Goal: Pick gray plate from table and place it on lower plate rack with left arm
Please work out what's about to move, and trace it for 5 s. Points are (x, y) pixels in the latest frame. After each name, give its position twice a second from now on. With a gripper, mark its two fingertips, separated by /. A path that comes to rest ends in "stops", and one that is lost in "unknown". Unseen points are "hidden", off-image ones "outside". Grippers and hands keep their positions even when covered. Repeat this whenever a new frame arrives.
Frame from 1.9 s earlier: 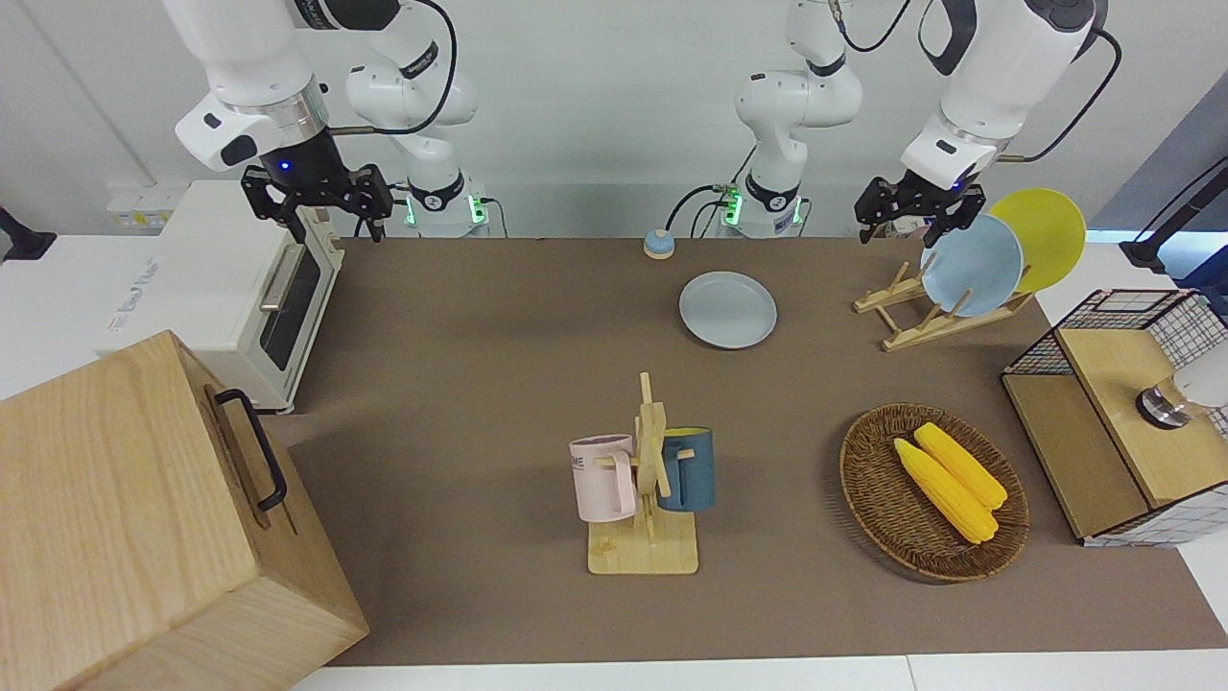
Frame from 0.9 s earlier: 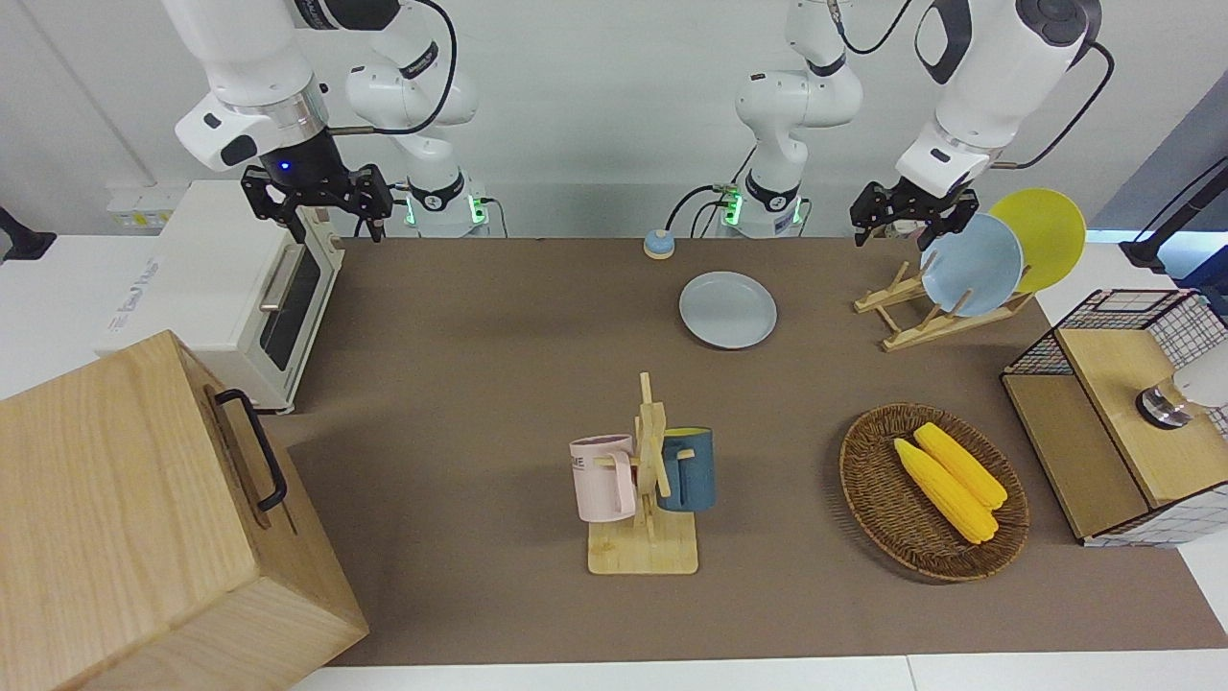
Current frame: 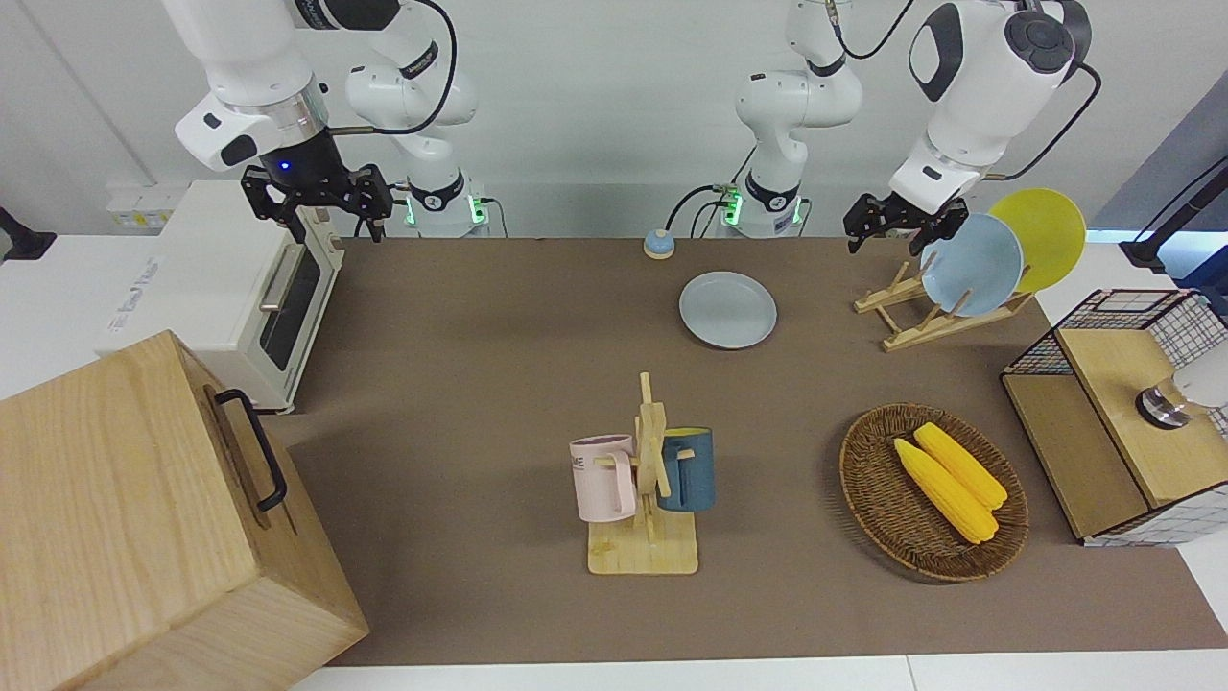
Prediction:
robot's left gripper: (842, 255)/(897, 256) (813, 265)/(863, 267) (789, 276)/(836, 279) (769, 288)/(814, 291) (754, 303)/(798, 305) (745, 318)/(789, 319) (744, 321)/(786, 322) (758, 328)/(769, 328) (761, 326)/(764, 326) (763, 325)/(764, 325) (784, 300)/(785, 300)

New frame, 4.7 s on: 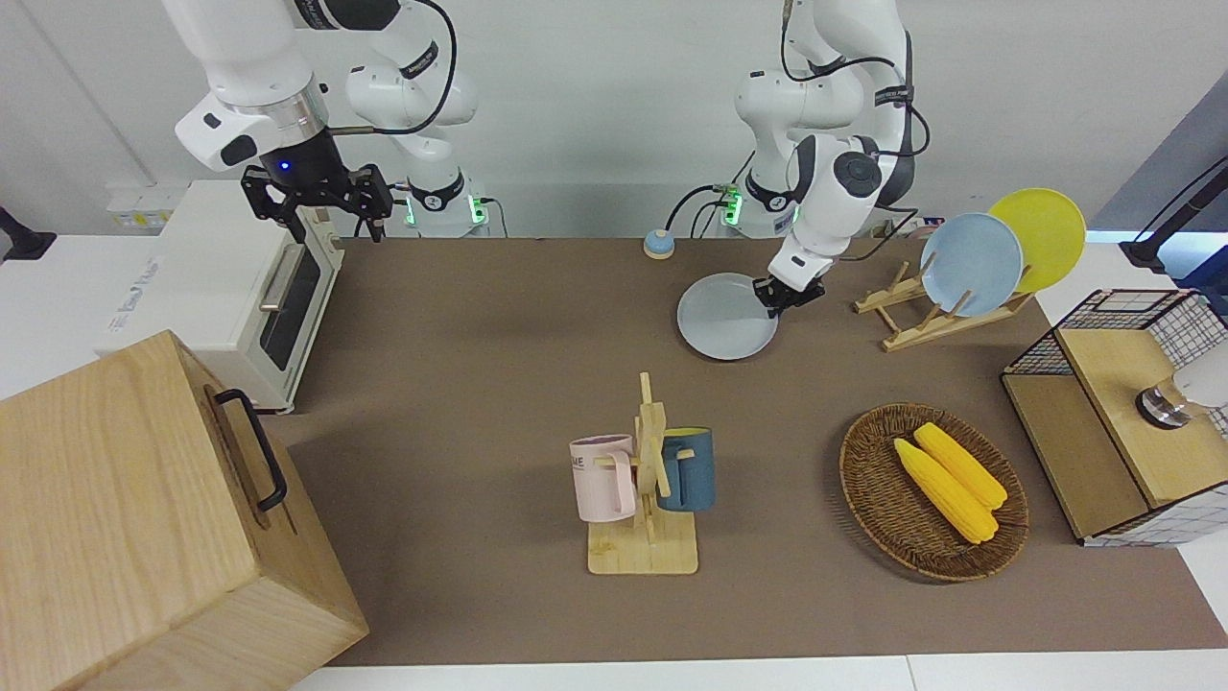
gray plate: (727, 317) (751, 288) (791, 259) (829, 247) (866, 234) (899, 225) (919, 240) (922, 259) (921, 274) (917, 289) (915, 294)
robot's left gripper: (770, 317)/(771, 317) (799, 283)/(799, 283) (844, 250)/(844, 250) (897, 226)/(898, 226) (935, 200)/(936, 200) (964, 187)/(965, 186) (967, 200)/(968, 200) (958, 221)/(958, 220) (958, 232)/(958, 232) (950, 249)/(951, 249) (949, 254)/(949, 254)

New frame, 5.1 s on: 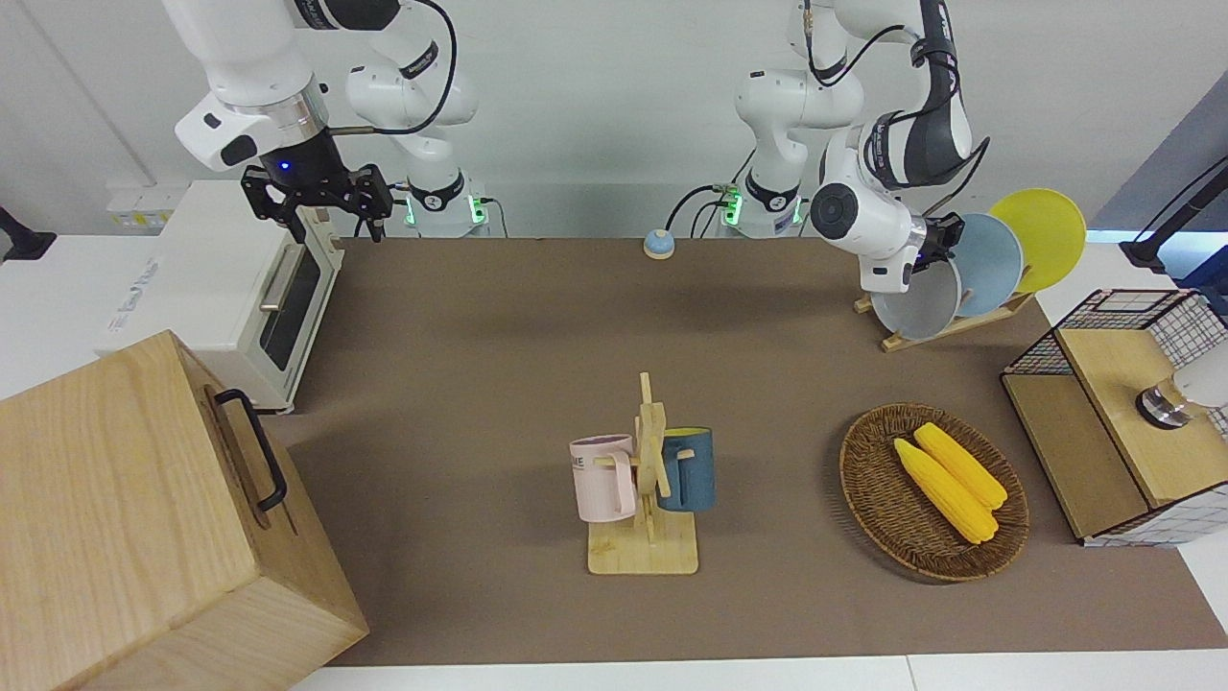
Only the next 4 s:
robot's left gripper: (949, 254)/(949, 254) (939, 262)/(957, 248) (926, 271)/(969, 235) (916, 274)/(963, 239) (884, 280)/(935, 249) (836, 272)/(890, 258) (819, 277)/(876, 276) (841, 277)/(897, 272) (841, 276)/(897, 270)

